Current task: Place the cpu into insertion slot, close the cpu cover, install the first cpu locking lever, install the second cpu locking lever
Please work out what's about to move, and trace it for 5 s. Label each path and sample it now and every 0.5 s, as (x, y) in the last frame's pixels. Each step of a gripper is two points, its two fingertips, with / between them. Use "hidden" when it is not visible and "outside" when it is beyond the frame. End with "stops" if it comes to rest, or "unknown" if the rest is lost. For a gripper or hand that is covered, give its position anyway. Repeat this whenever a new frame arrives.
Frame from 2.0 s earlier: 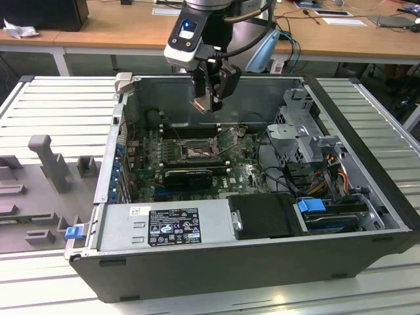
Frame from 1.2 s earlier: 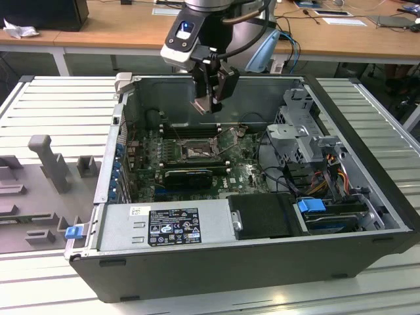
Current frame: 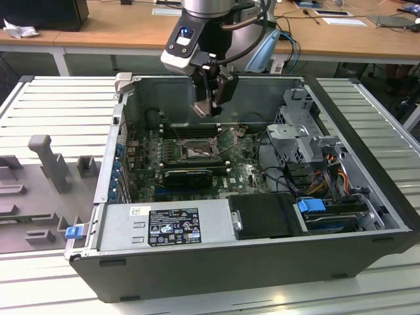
silver square CPU: (206, 106) (206, 108) (206, 109) (206, 111) (206, 112) (205, 114) (205, 115) (205, 116) stops
gripper: (214, 116)/(202, 103) (214, 117)/(202, 105) (214, 119)/(202, 106) (214, 120)/(202, 107) (213, 121)/(202, 109) (213, 123)/(202, 110) (213, 124)/(202, 111) (213, 125)/(201, 112) stops

